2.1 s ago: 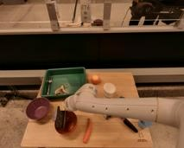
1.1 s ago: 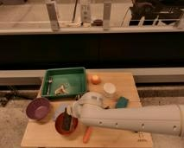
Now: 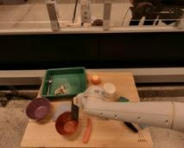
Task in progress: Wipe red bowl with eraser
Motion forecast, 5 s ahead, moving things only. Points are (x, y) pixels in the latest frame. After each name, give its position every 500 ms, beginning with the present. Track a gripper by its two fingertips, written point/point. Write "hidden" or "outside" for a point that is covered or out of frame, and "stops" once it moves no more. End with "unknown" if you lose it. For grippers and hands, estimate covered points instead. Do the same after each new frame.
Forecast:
black eraser: (75, 111) (68, 110) (66, 115) (62, 119) (63, 123) (71, 121) (74, 114) (72, 113) (68, 115) (65, 119) (63, 123)
robot's right gripper: (78, 99)/(77, 99) (71, 99)/(70, 99) (68, 102)/(67, 102) (65, 106)/(64, 106) (66, 109)/(64, 109) (74, 107)/(73, 107) (78, 101)/(76, 101) (76, 100)/(75, 100) (69, 101)/(67, 102) (62, 104)/(61, 104) (63, 109)/(62, 109)

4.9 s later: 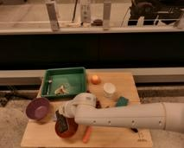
black eraser: (62, 122) (64, 127) (71, 128) (70, 123) stops
robot's right gripper: (63, 108)/(61, 108) (65, 112)/(64, 112) (72, 113)/(71, 113) (73, 109)/(71, 109) stops

